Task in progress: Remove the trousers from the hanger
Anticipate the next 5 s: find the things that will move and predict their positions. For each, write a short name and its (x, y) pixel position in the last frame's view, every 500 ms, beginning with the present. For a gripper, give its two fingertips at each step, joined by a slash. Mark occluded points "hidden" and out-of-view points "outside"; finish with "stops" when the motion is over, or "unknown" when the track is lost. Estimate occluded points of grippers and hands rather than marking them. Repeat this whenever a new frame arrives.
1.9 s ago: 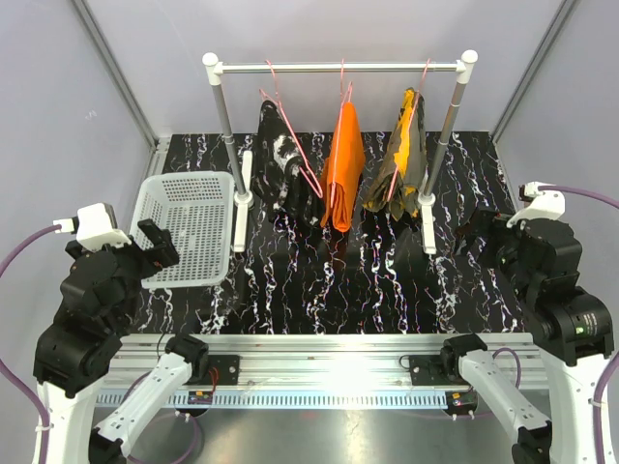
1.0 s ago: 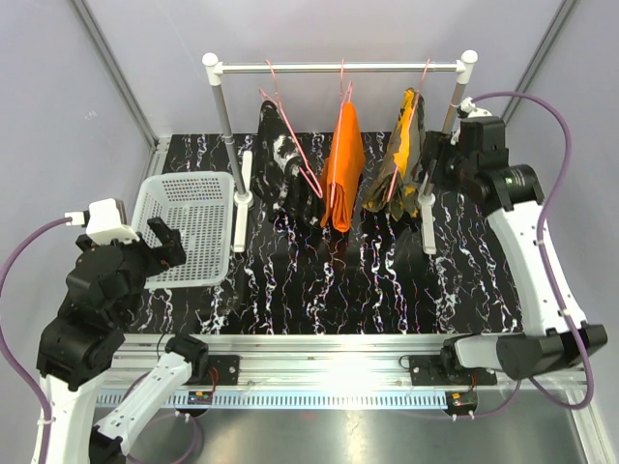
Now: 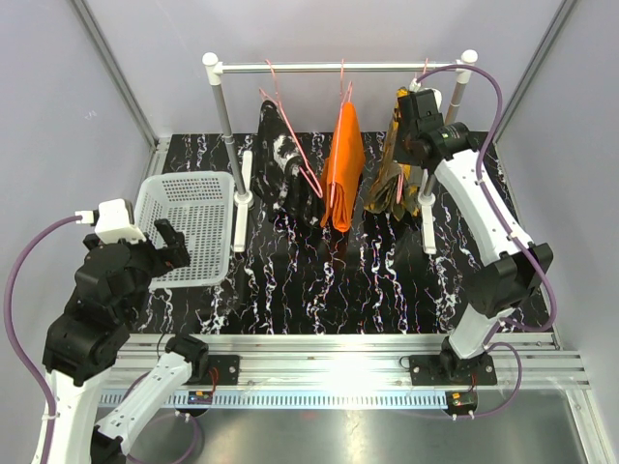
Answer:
yellow camouflage trousers: (398, 164) (398, 170) (399, 167) (406, 166) (415, 196) (415, 205) (411, 199) stops
pink wire hanger: (410, 130) (422, 119) (423, 105) (436, 113) (449, 153) (451, 164) (451, 164) (451, 167) (451, 167) (455, 167) (457, 169)
robot's left gripper: (138, 242)/(182, 233) (161, 233)/(203, 230) (204, 208)/(239, 213) (287, 181)/(320, 202) (398, 192)/(431, 227) (413, 200)/(445, 233) (426, 213)/(430, 218) (419, 196)/(441, 215) (430, 205)/(432, 207) (426, 209)/(435, 218) (431, 209)/(436, 214)
robot's right gripper: (403, 158)/(403, 158) (416, 144)/(416, 144) (418, 128)/(418, 128) (431, 128)/(431, 128) (444, 169)/(444, 169) (447, 183)/(447, 183) (445, 184)/(445, 184) (443, 188)/(443, 188) (443, 188)/(443, 188) (449, 187)/(449, 187) (448, 189)/(448, 189)

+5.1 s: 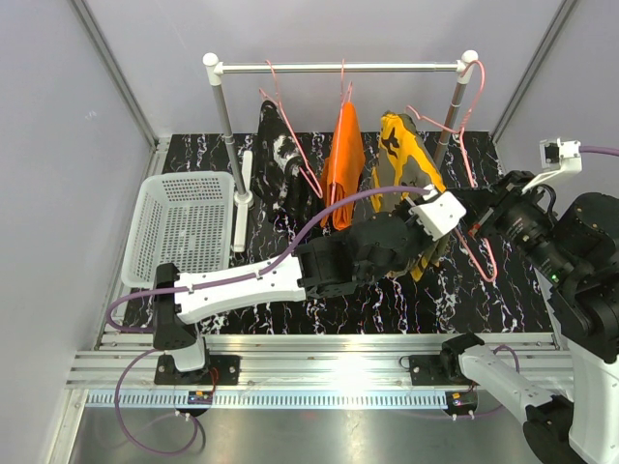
yellow camouflage trousers: (411, 195) (412, 193) (412, 191) (410, 186) (401, 148) (316, 122) (146, 137) (149, 219) (160, 226) (167, 224) (179, 222)
pink wire hanger: (457, 169) (461, 166) (460, 166) (456, 172) (443, 212) (446, 215) (448, 213) (445, 205) (444, 202) (446, 199) (443, 194)
robot's left gripper: (432, 209)/(436, 214) (427, 206)/(436, 217) (433, 206)/(434, 207) (423, 182)/(425, 183) (410, 114)/(412, 115) (327, 56)/(329, 56) (143, 81)/(145, 81) (137, 184)/(139, 184) (153, 194)/(155, 194) (159, 183)/(196, 188) (129, 191)/(168, 175)
robot's right gripper: (449, 190)/(449, 190) (455, 187)/(455, 187) (451, 189)/(451, 189) (445, 195)/(445, 195) (436, 223)/(436, 223) (440, 235)/(440, 235) (442, 233)/(442, 233) (439, 227)/(439, 227) (439, 225)/(439, 225) (441, 223)/(441, 223) (439, 217)/(439, 217)

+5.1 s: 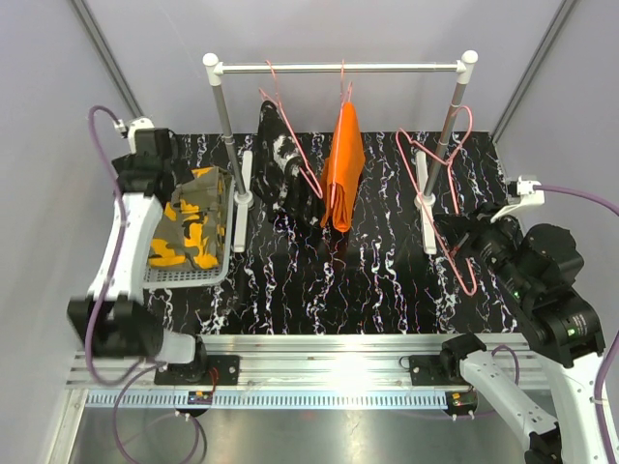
orange trousers: (343, 168) (343, 168) (343, 168) (343, 168) (343, 168) (343, 168) (343, 168) (342, 170) (348, 178) (364, 176) (374, 160)
pink wire hanger: (442, 192) (443, 185) (438, 174) (434, 151) (429, 130) (421, 127) (421, 129) (426, 129) (421, 129) (427, 129) (427, 129)
pink wire hanger: (339, 133) (339, 133) (339, 133) (339, 133) (339, 133) (339, 133) (340, 133) (346, 133) (356, 133) (377, 118) (397, 116)
robot's left gripper: (143, 190)/(178, 176) (180, 221)/(209, 213) (165, 199)/(199, 189) (134, 211)/(173, 194) (142, 227)/(182, 213) (120, 238)/(160, 216) (123, 240)/(164, 220) (127, 239)/(168, 221) (149, 227)/(190, 216) (228, 181)/(261, 192) (334, 166)/(366, 197)
robot's right gripper: (437, 214)/(437, 214) (439, 208)/(439, 208) (435, 193)/(435, 193) (419, 151)/(419, 151) (407, 140)/(441, 145) (398, 118)/(432, 121) (330, 145)/(360, 145) (347, 163)/(350, 163) (356, 161)/(356, 161) (376, 136)/(376, 136) (393, 135)/(393, 135)

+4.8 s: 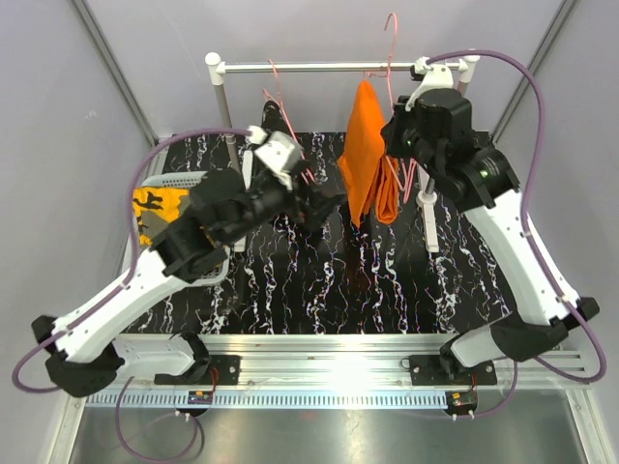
orange trousers: (369, 155) (383, 172) (381, 182) (379, 176) (376, 164) (371, 174) (376, 166) (373, 165) (371, 172) (364, 179) (282, 137)
pink wire hanger: (387, 106) (416, 135) (417, 145) (417, 142) (415, 137) (408, 140) (412, 133) (413, 133) (410, 145) (401, 166) (402, 187)
robot's left gripper: (311, 163)/(344, 192) (365, 170)/(396, 204) (387, 176)/(403, 194) (392, 183)/(399, 190) (389, 172)/(389, 172) (370, 156)/(370, 157) (377, 161)/(384, 166) (376, 155)/(403, 179) (384, 159)/(387, 161) (354, 121)/(357, 123) (231, 63)/(235, 63)
robot's right gripper: (385, 130)/(385, 130) (410, 162)/(410, 162) (411, 174)/(411, 174) (411, 174)/(411, 174) (407, 170)/(407, 170) (402, 169)/(402, 169) (404, 166)/(404, 166) (408, 169)/(408, 169) (410, 170)/(410, 170) (399, 202)/(399, 202) (402, 216)/(402, 216)

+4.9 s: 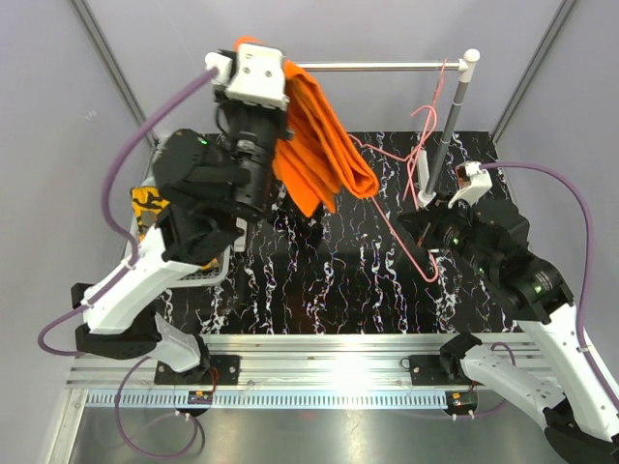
orange trousers: (305, 130) (136, 179) (151, 226) (165, 223) (176, 222) (179, 230) (177, 239) stops
pink wire hanger: (401, 188) (406, 180) (406, 174) (406, 174) (408, 166) (401, 147) (398, 136) (398, 121) (403, 127) (400, 130) (399, 130)
robot's left gripper: (268, 65)/(272, 66) (115, 140)/(119, 139) (153, 188)/(155, 188) (184, 178)/(186, 178) (164, 161)/(204, 158) (176, 222)/(202, 205) (170, 218)/(195, 198) (122, 186)/(157, 163) (133, 203)/(174, 188) (134, 206)/(175, 192) (135, 207)/(176, 194)
robot's right gripper: (401, 217)/(401, 217) (408, 208)/(408, 208) (409, 204)/(409, 204) (409, 205)/(409, 205) (412, 195)/(412, 195) (403, 176)/(403, 176) (400, 165)/(400, 165) (392, 147)/(392, 147) (395, 151)/(406, 151) (382, 132)/(416, 132) (307, 169)/(334, 161)

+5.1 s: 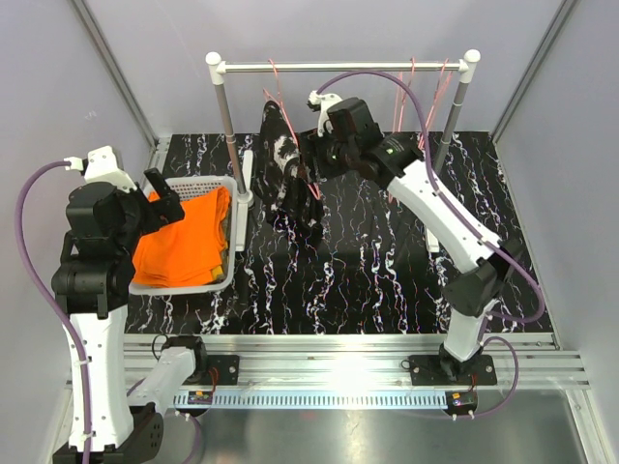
black and white patterned trousers: (284, 173) (285, 173) (294, 170) (313, 163) (310, 156) (332, 166) (327, 165) (303, 162) (258, 163) (204, 173) (167, 217)
pink wire hanger: (290, 132) (291, 132) (300, 127) (312, 111) (327, 109) (353, 121) (355, 126) (347, 143) (344, 175) (355, 185) (363, 182)
robot's left gripper: (135, 207)/(177, 194) (140, 208)/(181, 195) (173, 193)/(211, 189) (240, 169)/(275, 181) (284, 155)/(319, 176) (320, 162)/(351, 189) (340, 171)/(340, 171) (297, 152)/(299, 152) (254, 139)/(256, 139) (172, 140)/(174, 140) (148, 207)/(150, 207)
robot's right gripper: (300, 174)/(323, 166) (297, 163)/(297, 163) (310, 155)/(310, 155) (313, 134)/(313, 134) (329, 138)/(329, 138) (353, 152)/(353, 152) (359, 157)/(359, 157) (353, 171)/(353, 171) (348, 213)/(348, 213) (365, 212)/(365, 212) (373, 210)/(373, 210)

